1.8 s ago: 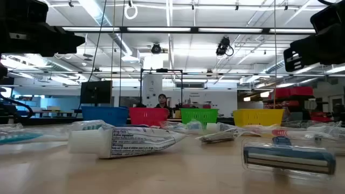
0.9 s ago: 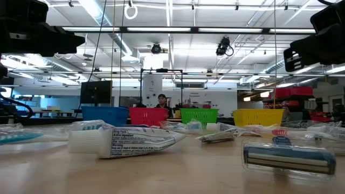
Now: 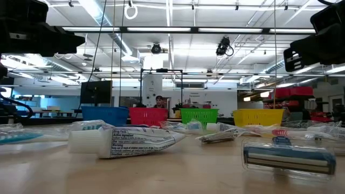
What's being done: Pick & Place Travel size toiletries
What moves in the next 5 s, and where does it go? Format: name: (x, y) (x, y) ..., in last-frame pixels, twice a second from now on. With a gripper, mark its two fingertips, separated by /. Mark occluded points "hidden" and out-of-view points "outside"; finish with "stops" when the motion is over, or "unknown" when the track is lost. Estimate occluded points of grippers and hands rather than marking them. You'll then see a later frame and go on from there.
robot's left gripper: (84, 41)/(83, 41) (84, 41)/(83, 41) (84, 41)/(83, 41) (84, 41)/(83, 41) (84, 41)/(83, 41) (84, 41)/(83, 41) (84, 41)/(83, 41) (84, 41)/(83, 41) (84, 41)/(83, 41) (84, 41)/(83, 41) (85, 30)/(84, 29)
robot's right gripper: (292, 47)/(292, 47) (292, 47)/(292, 47) (292, 47)/(292, 47) (292, 47)/(292, 47) (292, 47)/(292, 47) (292, 47)/(292, 47) (292, 47)/(292, 47) (292, 47)/(292, 47) (292, 47)/(292, 47) (292, 47)/(292, 47) (289, 28)/(289, 28)

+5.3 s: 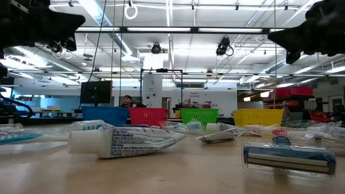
robot's left gripper: (85, 19)/(84, 18) (99, 32)/(98, 30) (123, 54)/(123, 49) (116, 87)/(121, 81) (98, 110)/(105, 105) (100, 111)/(108, 106) (94, 121)/(101, 117) (96, 125)/(105, 120) (100, 124)/(104, 120) (103, 123)/(102, 121) (104, 122)/(102, 121)
robot's right gripper: (266, 38)/(266, 38) (258, 23)/(257, 26) (225, 54)/(226, 56) (222, 68)/(223, 70) (218, 58)/(219, 59) (217, 51)/(219, 53) (218, 53)/(220, 54) stops

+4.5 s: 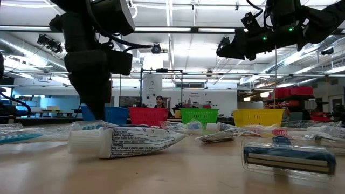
small white toothpaste tube: (109, 128) (109, 128) (109, 128) (109, 128) (109, 128) (110, 127) (118, 124) (120, 112) (112, 87) hidden hidden
robot's left gripper: (103, 123)/(102, 121) (104, 122)/(102, 121) (99, 129)/(97, 130) (95, 134)/(92, 136) (96, 133)/(93, 136) (101, 132)/(101, 133) (105, 129)/(107, 131) (110, 114)/(114, 115) (103, 90)/(108, 91) (96, 103)/(100, 105) (102, 115)/(107, 117)

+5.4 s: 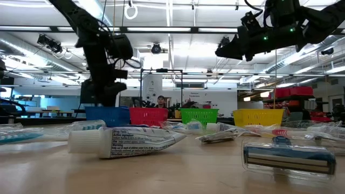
blue disposable razor: (135, 129) (135, 129) (135, 129) (135, 129) (135, 129) (133, 130) (130, 125) (138, 100) (143, 89) hidden hidden
robot's left gripper: (108, 107)/(113, 110) (128, 74)/(132, 75) (136, 77)/(137, 75) (132, 66)/(130, 61) (130, 99)/(128, 96) (135, 127)/(134, 127) (127, 137)/(124, 137) (139, 120)/(139, 120) (149, 76)/(151, 75) (155, 107)/(157, 107) (153, 114)/(156, 114)
robot's right gripper: (215, 54)/(216, 56) (205, 66)/(206, 70) (203, 82)/(204, 85) (203, 82)/(204, 85) (200, 77)/(201, 80) stops

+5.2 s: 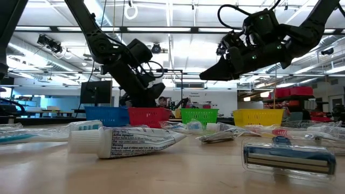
robot's left gripper: (153, 114)/(157, 113) (162, 89)/(165, 88) (150, 42)/(150, 40) (142, 54)/(143, 53) (150, 40)/(151, 39) (148, 46)/(150, 45) (143, 58)/(144, 58) (143, 58)/(144, 58) stops
robot's right gripper: (199, 77)/(200, 79) (199, 78)/(201, 79) (199, 77)/(201, 81) (197, 67)/(198, 72) (181, 60)/(183, 67) (187, 104)/(191, 108) (196, 105)/(198, 108) (223, 120)/(225, 121) (209, 94)/(205, 102) (233, 86)/(219, 97) (233, 132)/(218, 136)

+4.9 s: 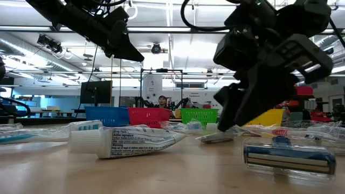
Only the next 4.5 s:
plastic-wrapped nail clipper: (218, 137) (210, 132) (207, 131) (198, 79) hidden hidden hidden hidden hidden hidden
robot's right gripper: (236, 126)/(221, 132) (226, 139)/(212, 138) (213, 136)/(211, 136) (198, 80)/(199, 80) (198, 104)/(200, 105) (196, 107)/(200, 107) (190, 95)/(194, 95) (196, 98)/(197, 98) (189, 105)/(193, 108) (185, 107)/(191, 111)

